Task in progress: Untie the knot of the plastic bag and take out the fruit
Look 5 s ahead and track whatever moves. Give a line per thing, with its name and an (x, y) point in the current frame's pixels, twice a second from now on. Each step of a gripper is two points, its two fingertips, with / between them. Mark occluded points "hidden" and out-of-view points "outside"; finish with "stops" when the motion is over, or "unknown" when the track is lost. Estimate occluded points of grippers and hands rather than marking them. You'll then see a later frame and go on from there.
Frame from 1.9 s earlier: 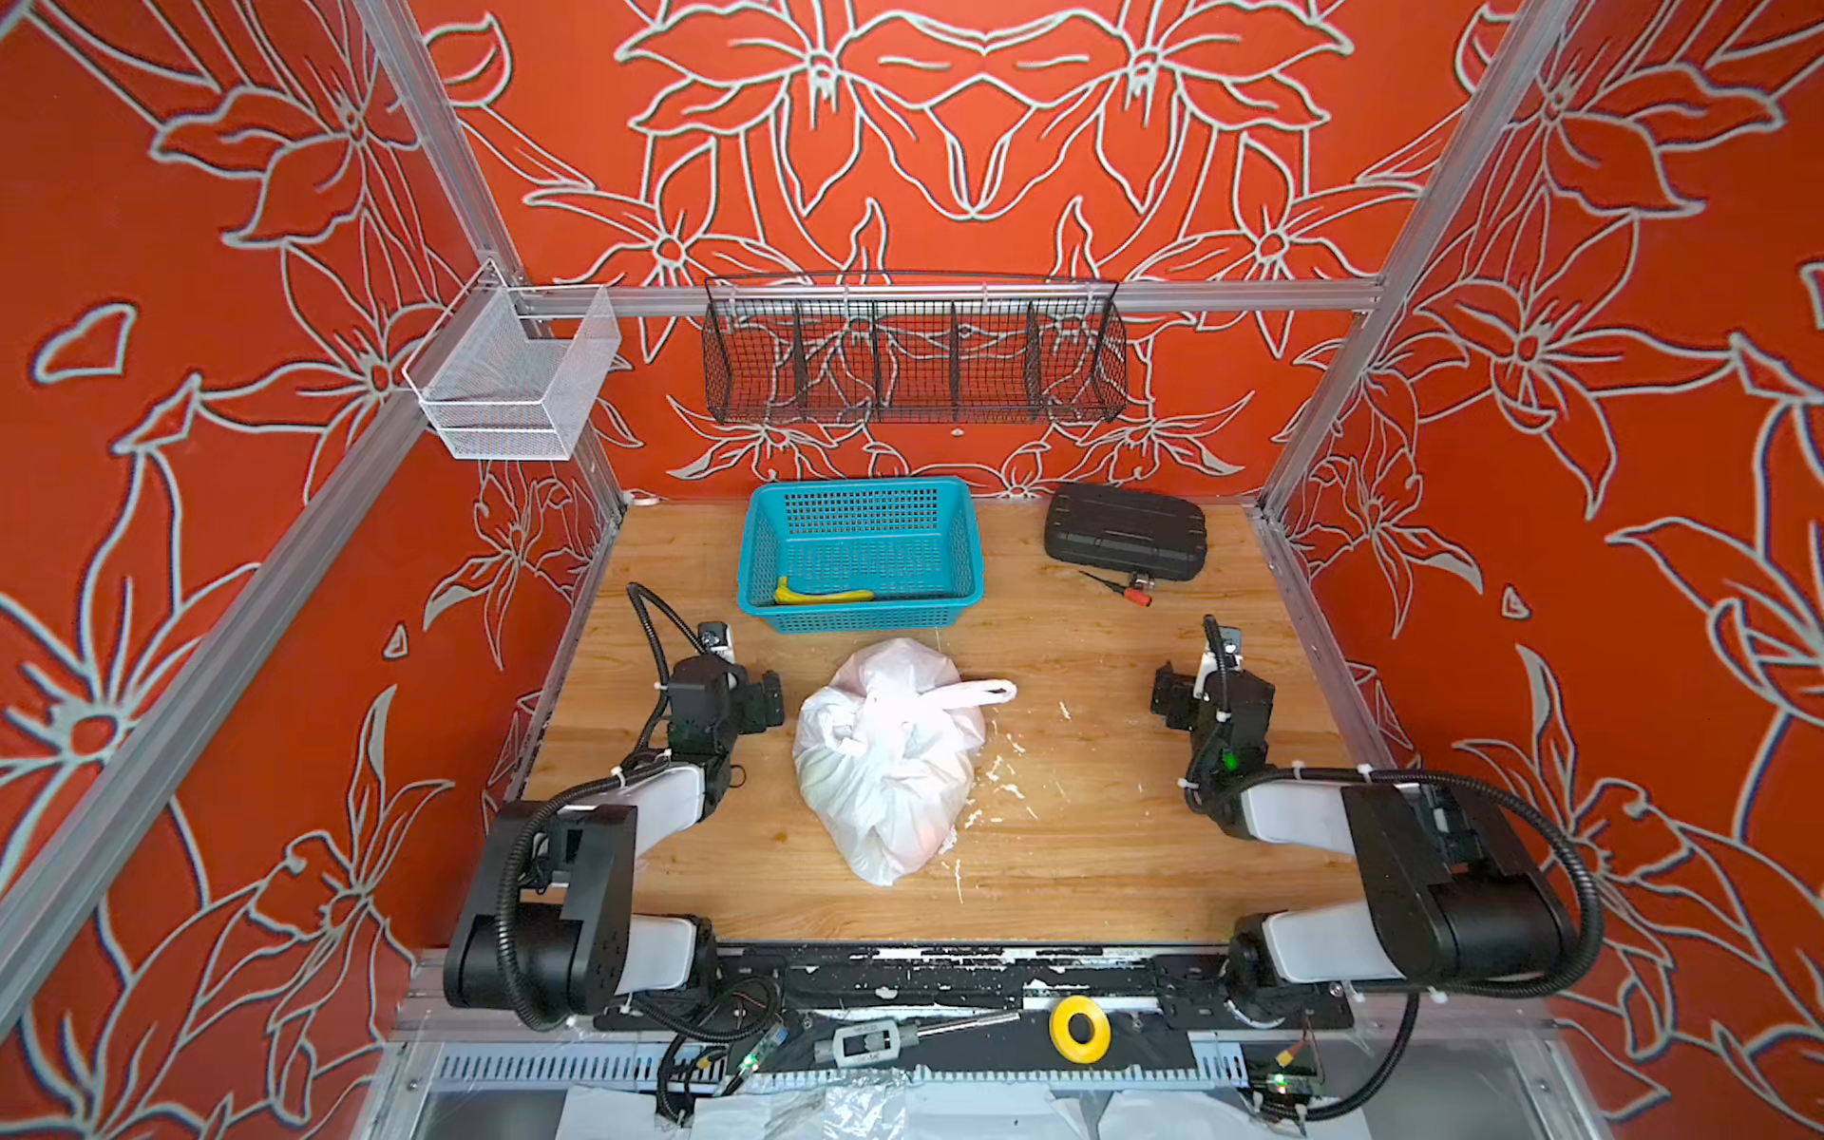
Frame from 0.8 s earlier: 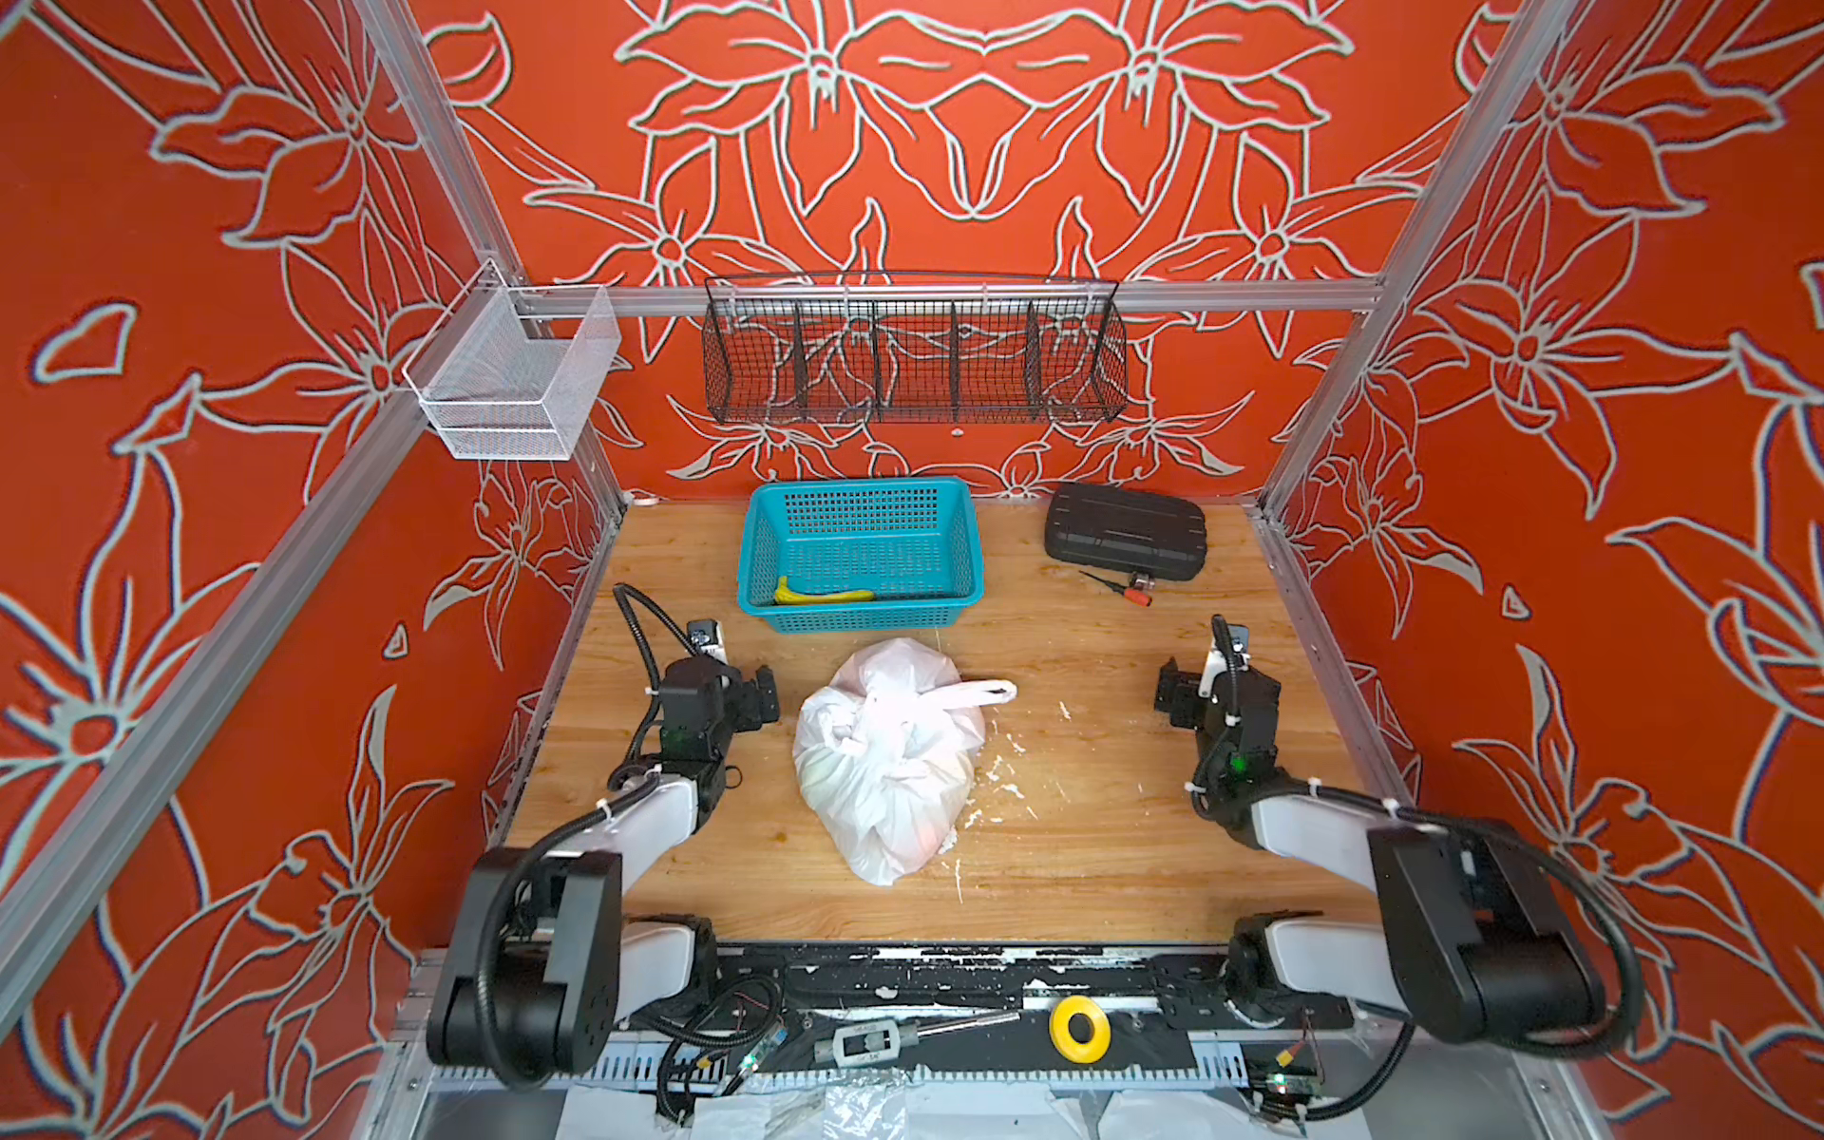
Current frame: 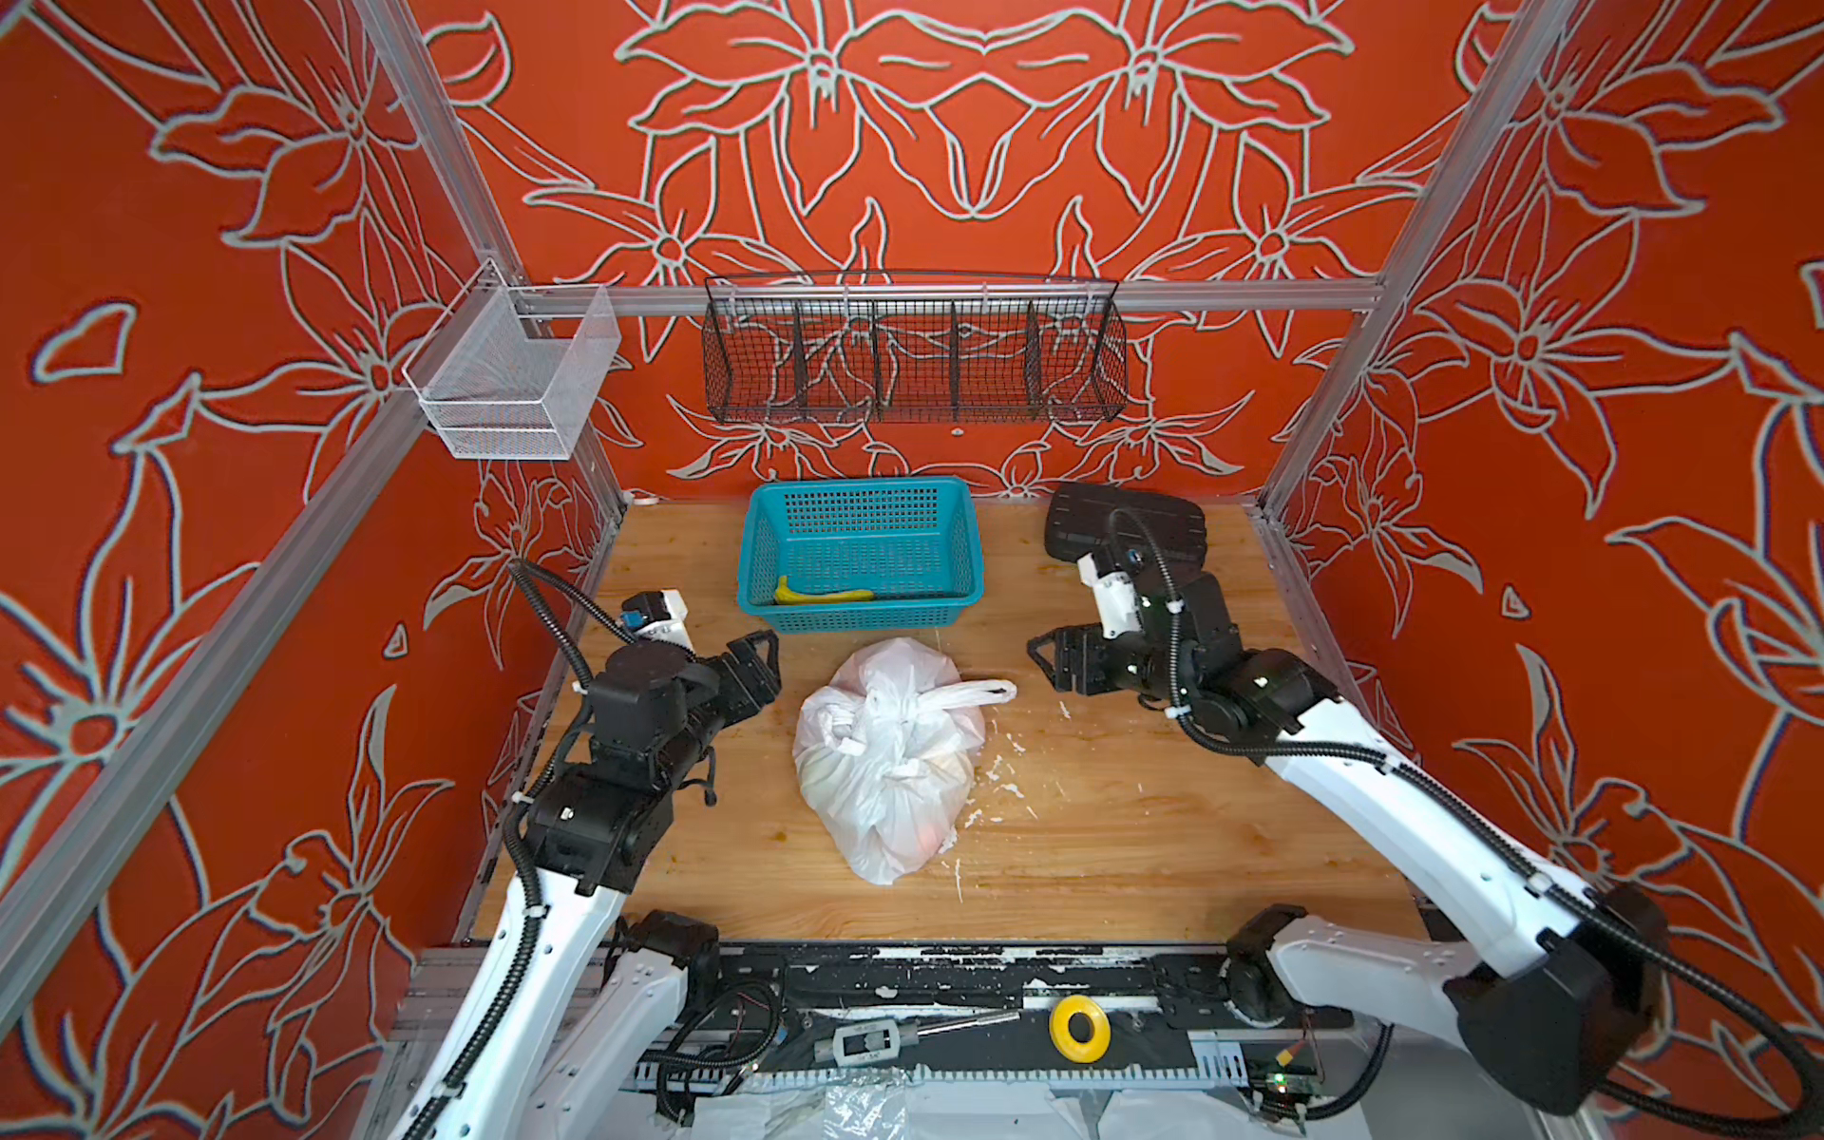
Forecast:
left gripper: (772, 636)/(778, 684) (872, 661)/(869, 701) (896, 668)/(872, 687) (891, 674)/(866, 684) (874, 674)/(857, 681) (849, 665)/(842, 674) (846, 658)/(840, 674) (885, 670)/(868, 694) (901, 681)/(881, 708) (896, 691)/(883, 709) (875, 663)/(866, 681)
right gripper: (1032, 647)/(1057, 687) (923, 704)/(952, 735) (892, 744)/(921, 778) (884, 752)/(909, 781) (899, 751)/(917, 771) (934, 748)/(949, 766) (971, 750)/(987, 772) (936, 736)/(961, 768) (918, 730)/(946, 767) (919, 726)/(940, 753) (952, 752)/(967, 771)

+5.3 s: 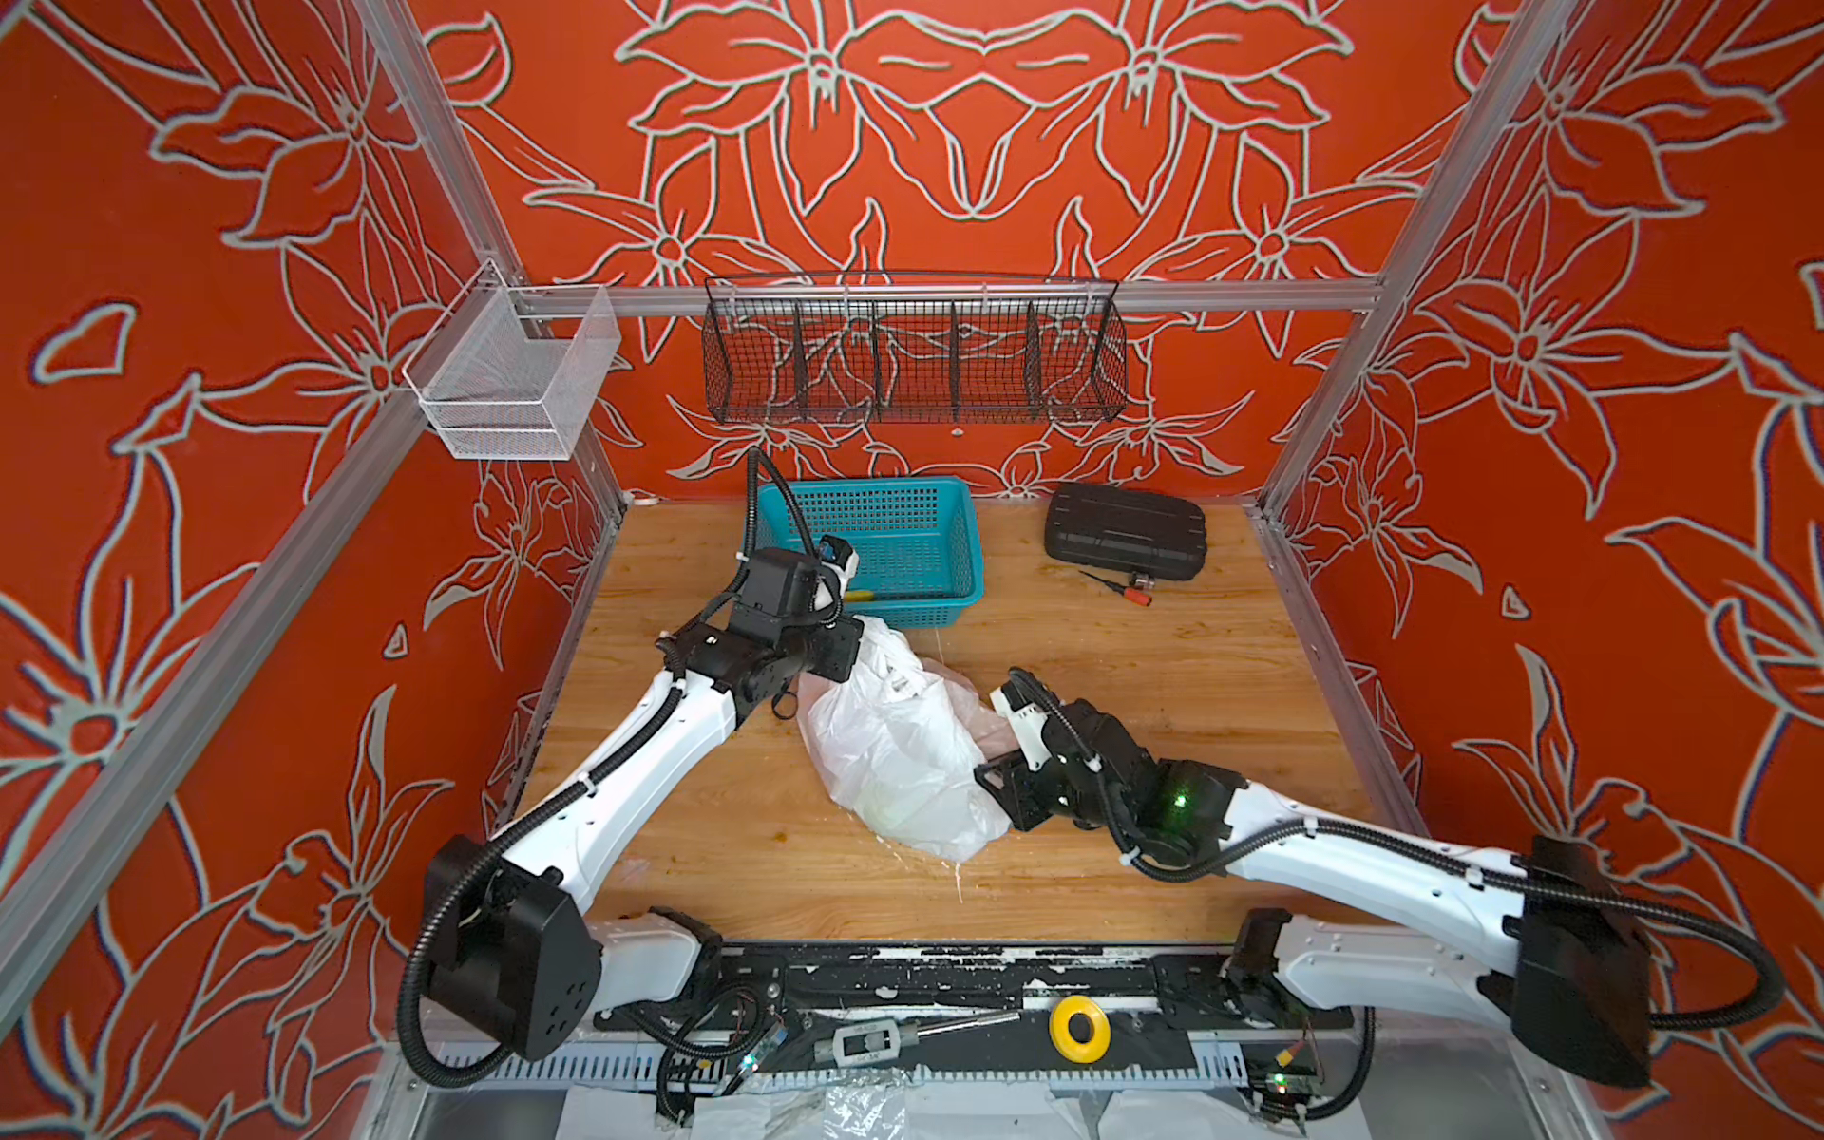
left gripper: (861, 641)/(852, 661) (877, 632)/(857, 663) (905, 639)/(878, 669) (901, 636)/(881, 657) (878, 618)/(866, 636) (881, 586)/(871, 609) (880, 609)/(869, 640) (888, 646)/(878, 680) (891, 672)/(883, 703) (881, 705)/(874, 734) (878, 721)/(872, 750)
right gripper: (975, 772)/(989, 789) (939, 706)/(971, 751) (924, 676)/(947, 707) (939, 687)/(956, 709) (961, 701)/(977, 721) (952, 762)/(991, 799) (993, 667)/(1032, 717) (1002, 602)/(1033, 640) (963, 649)/(1000, 674) (929, 699)/(969, 725) (914, 706)/(946, 735)

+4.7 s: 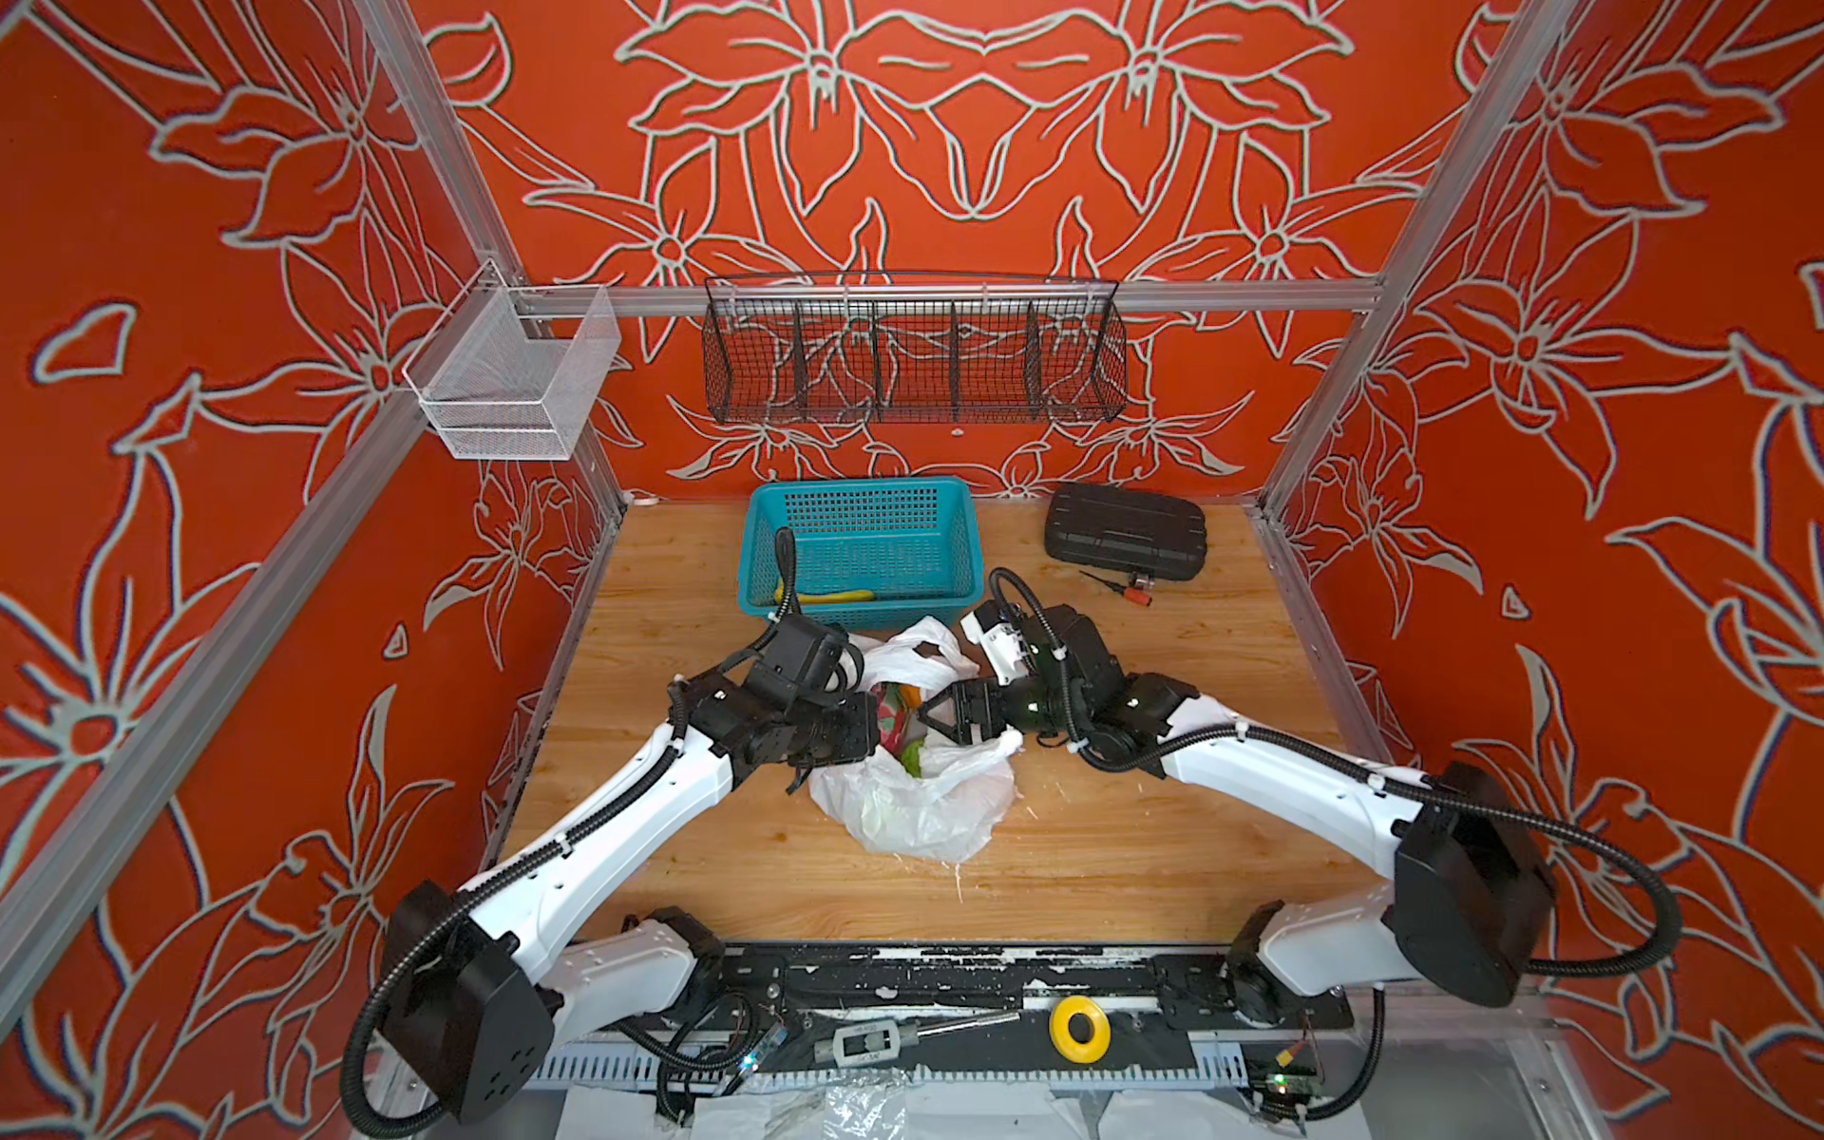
orange fruit: (918, 693) (918, 693) (928, 690) (942, 695) (937, 691) (937, 690) (940, 690) stops
left gripper: (875, 721)/(869, 750) (880, 721)/(875, 750) (865, 729)/(859, 752) (845, 732)/(842, 752) (810, 724)/(807, 744) (783, 716)/(781, 734) (832, 650)/(803, 697) (949, 645)/(912, 684) (949, 661)/(918, 689) (940, 648)/(921, 670) (925, 624)/(912, 646)
right gripper: (918, 712)/(958, 741) (912, 702)/(939, 730) (957, 682)/(970, 711) (1048, 655)/(1057, 678) (1088, 645)/(1095, 665) (1115, 639)/(1120, 659) (1088, 614)/(1117, 658) (1031, 647)/(1079, 695) (1012, 684)/(1057, 726) (975, 730)/(1016, 757) (973, 788)/(1006, 809)

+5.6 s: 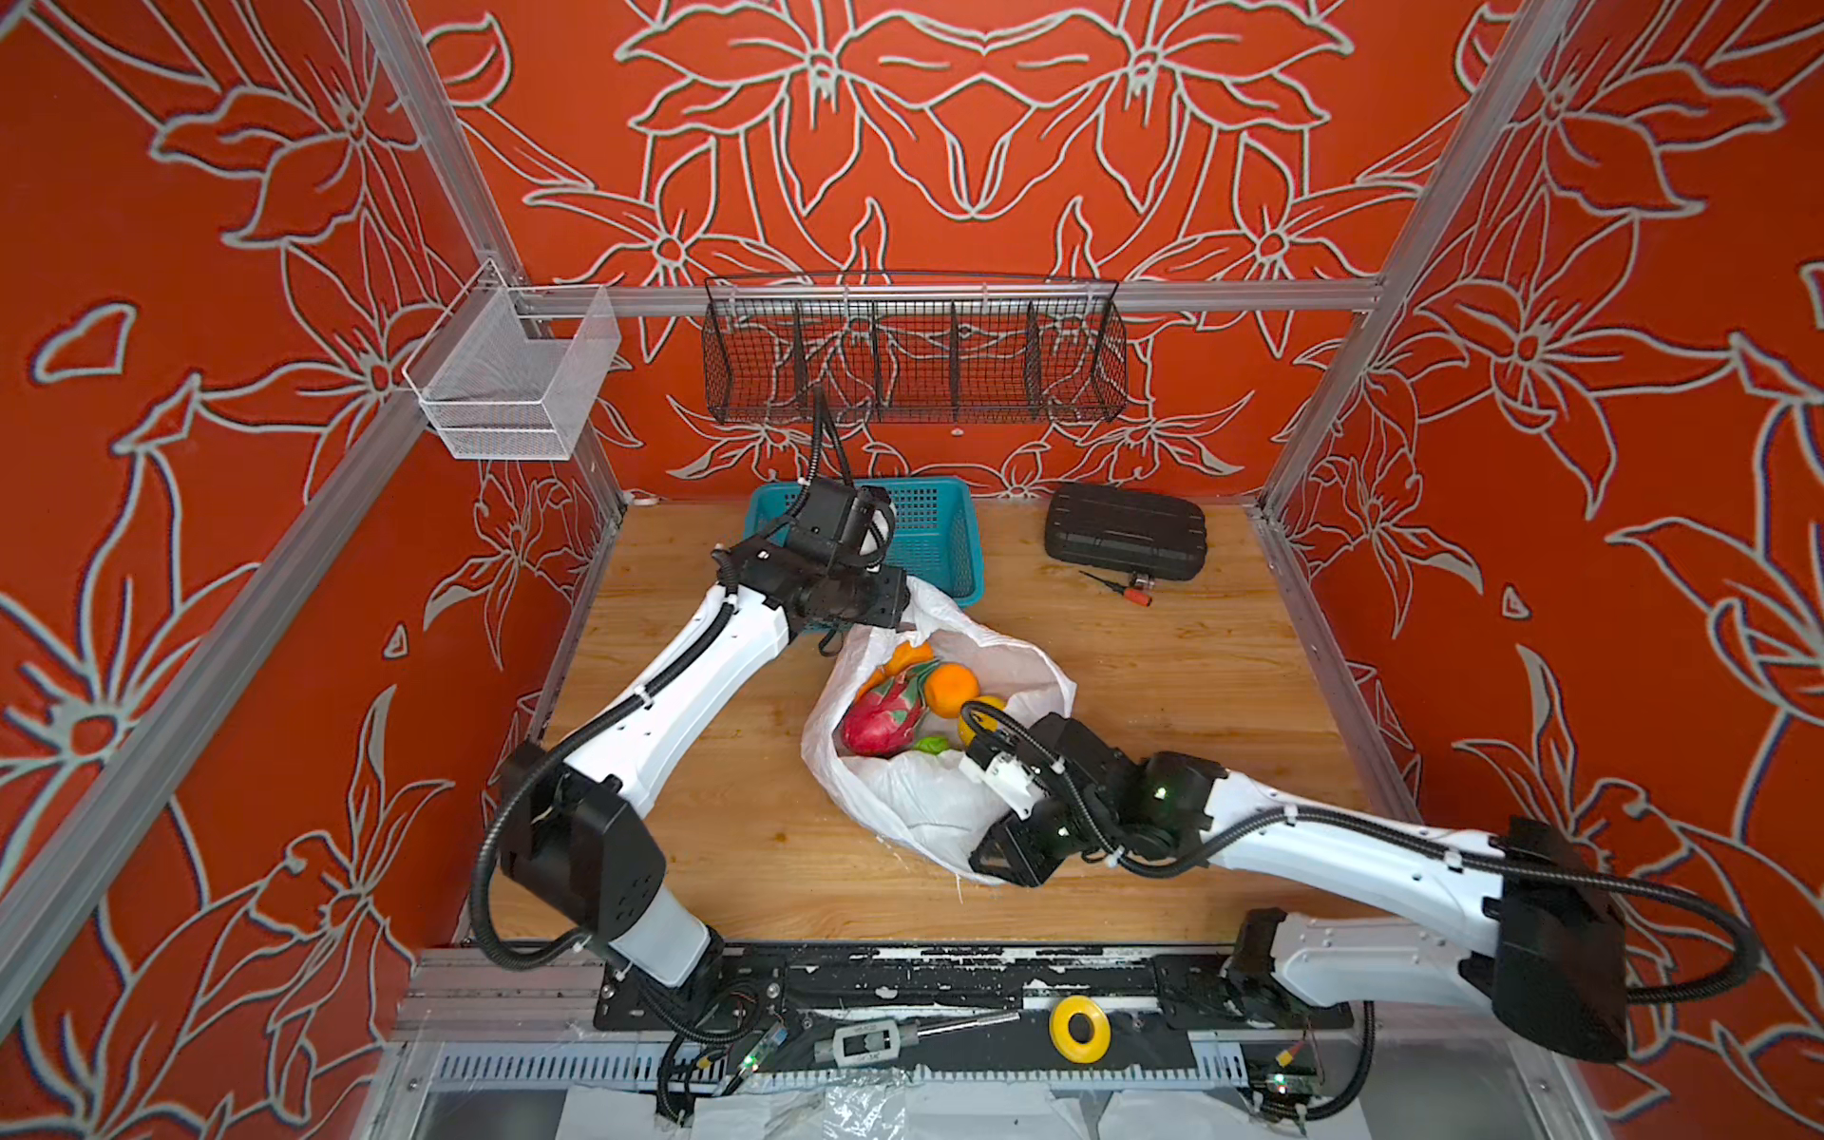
white plastic bag: (935, 730) (938, 730) (940, 730) (938, 750) (940, 770) stops
left gripper: (906, 596)/(901, 616) (884, 618)/(863, 664) (852, 704)/(847, 744) (861, 721)/(855, 741) (853, 746)/(848, 764) (841, 755)/(835, 772) (826, 761)/(821, 778) (821, 761)/(815, 778) (821, 761)/(815, 778) (826, 755)/(821, 772) (835, 741)/(826, 769)
right gripper: (972, 858)/(995, 872) (915, 750)/(955, 792) (903, 787)/(938, 812) (921, 852)/(946, 866) (905, 887)/(934, 904) (901, 807)/(938, 849) (878, 769)/(892, 815) (852, 775)/(878, 812) (852, 775)/(875, 809) (869, 772)/(886, 809) (903, 775)/(918, 818)

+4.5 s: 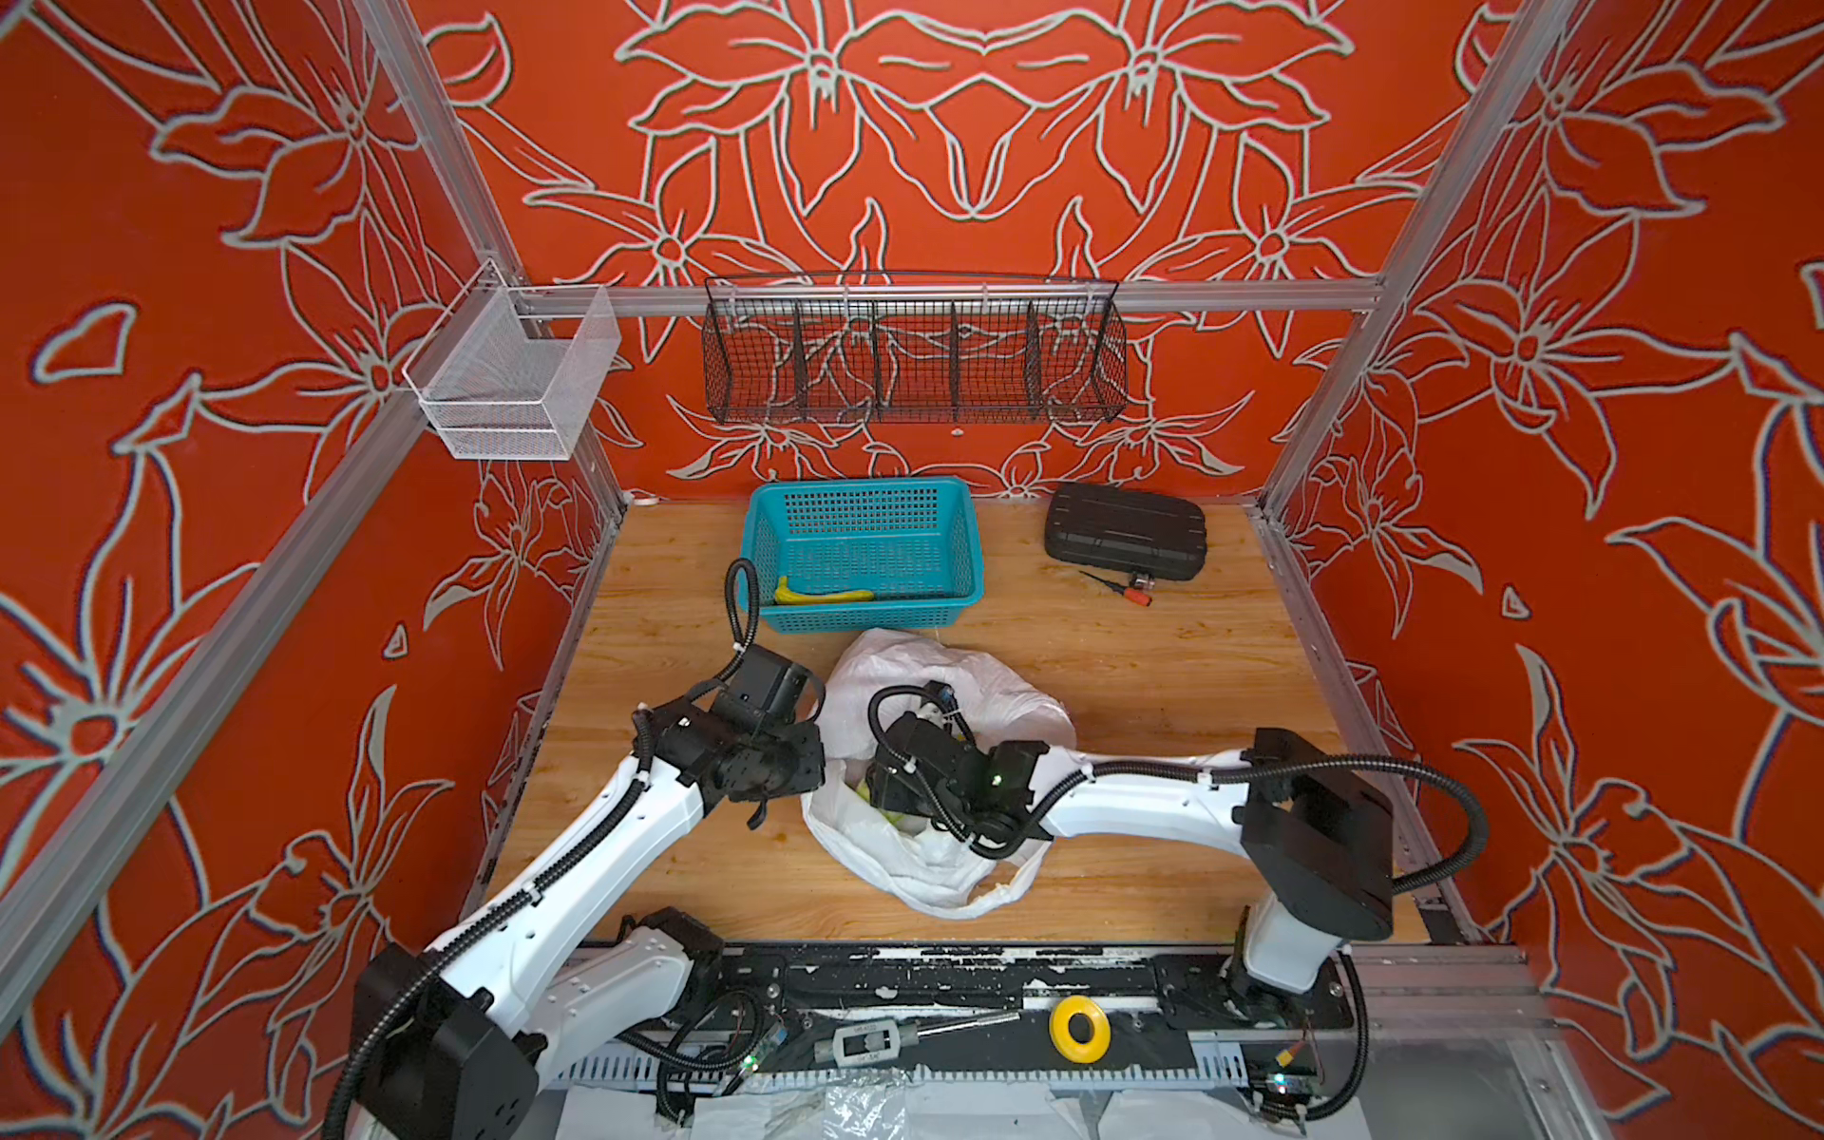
yellow-green pear: (886, 792) (912, 789) (924, 757) (965, 655) (999, 595) (1006, 590) (1001, 592) (980, 556) hidden hidden hidden
left gripper: (826, 755)/(821, 772) (835, 741)/(826, 769) (860, 706)/(841, 747) (917, 667)/(874, 726) (992, 661)/(933, 707) (1029, 641)/(979, 610) (1026, 617)/(987, 589) (994, 576)/(964, 550) (912, 563)/(883, 551) (837, 560)/(808, 562) (833, 566)/(800, 566)
right gripper: (869, 772)/(886, 809) (903, 775)/(918, 818) (924, 728)/(946, 777) (970, 635)/(995, 680) (1013, 572)/(1035, 615) (1018, 567)/(1038, 614) (1020, 570)/(1040, 622) (1036, 565)/(1075, 640) (1043, 589)/(1079, 657) (1044, 614)/(1072, 670) (1035, 618)/(1060, 672)

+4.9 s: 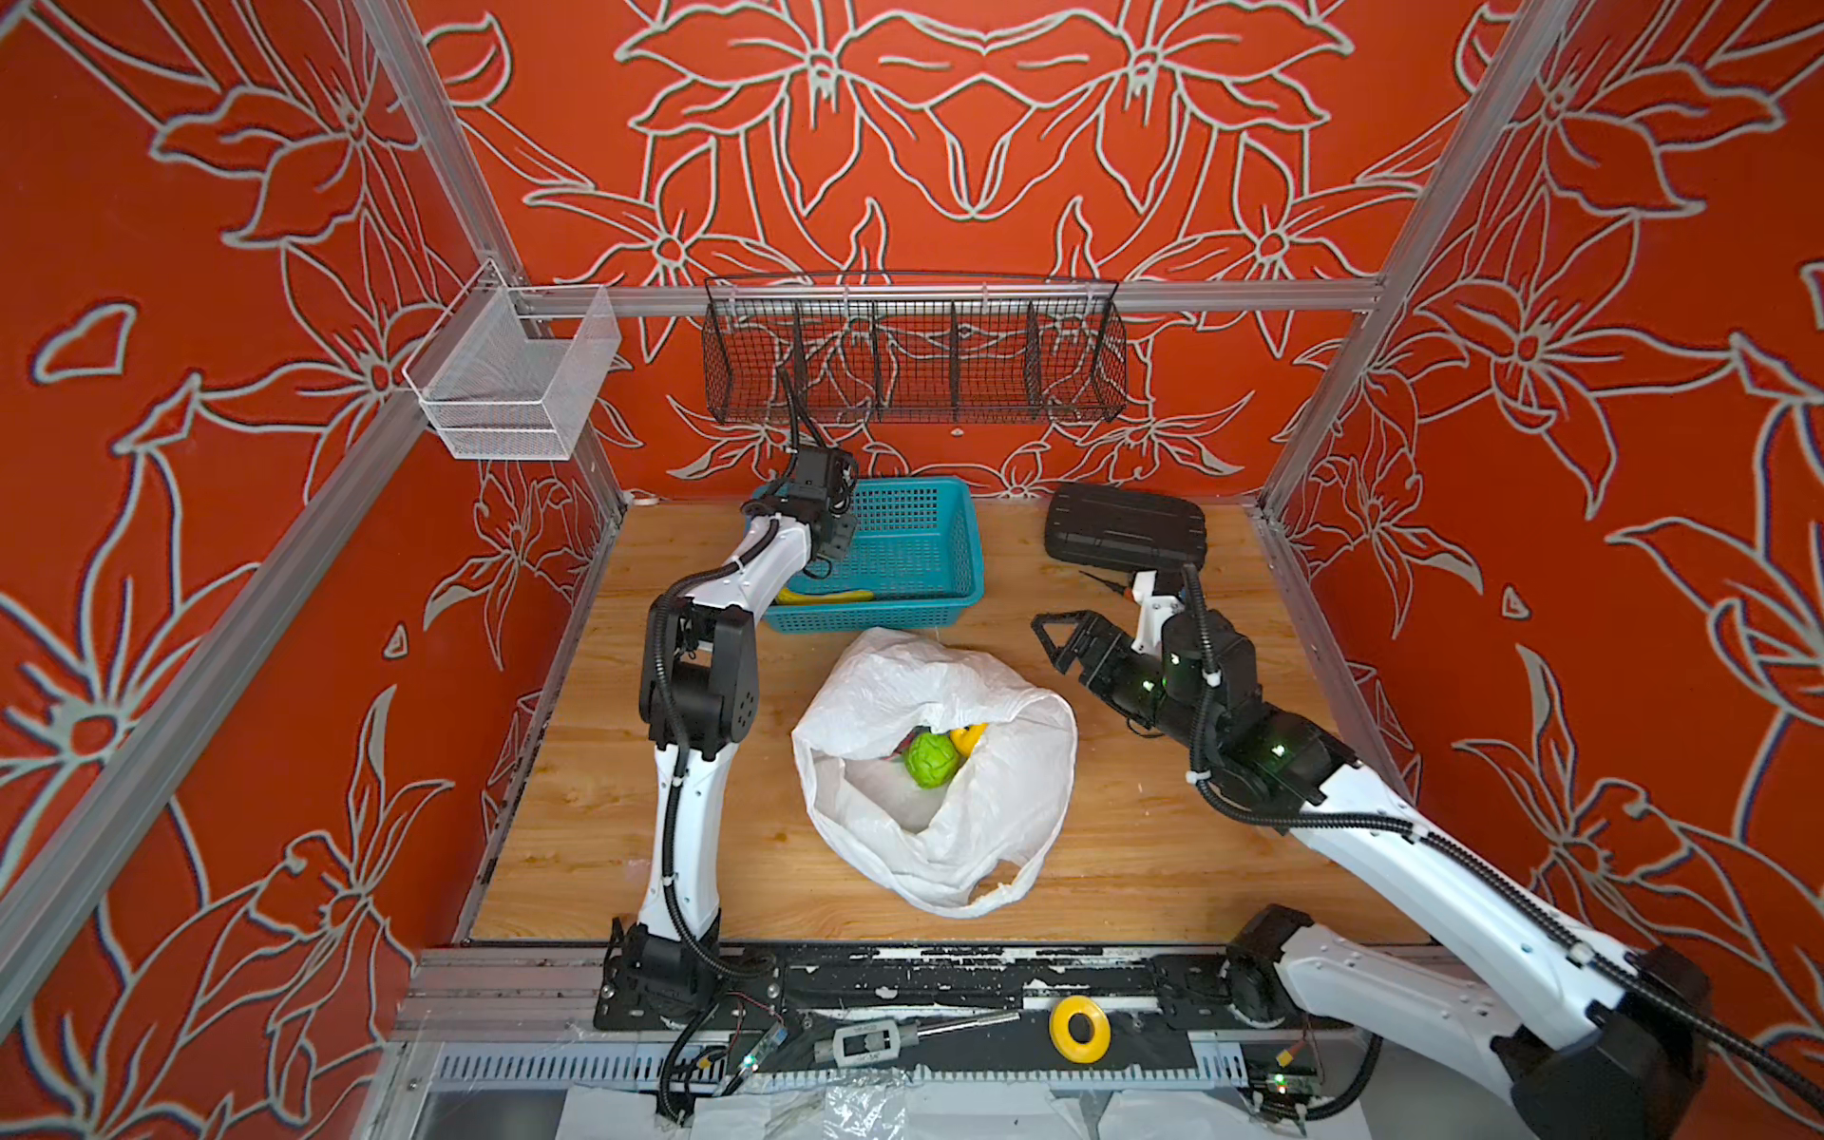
left gripper: (832, 564)/(801, 564) (838, 573)/(798, 573) (838, 550)/(815, 569) (838, 527)/(832, 564) (925, 601)/(894, 655) (915, 704)/(888, 748) (904, 714)/(885, 750) (908, 705)/(889, 742) (909, 702)/(884, 751) (881, 718)/(860, 774) (882, 730)/(860, 785)
right gripper: (1035, 618)/(1060, 673) (1035, 616)/(1060, 670) (1036, 626)/(1069, 680) (1037, 636)/(1077, 690) (984, 691)/(1023, 742) (951, 765)/(966, 810) (954, 775)/(972, 805) (986, 792)/(998, 824) (975, 777)/(989, 826) (920, 771)/(946, 826) (916, 765)/(947, 824)

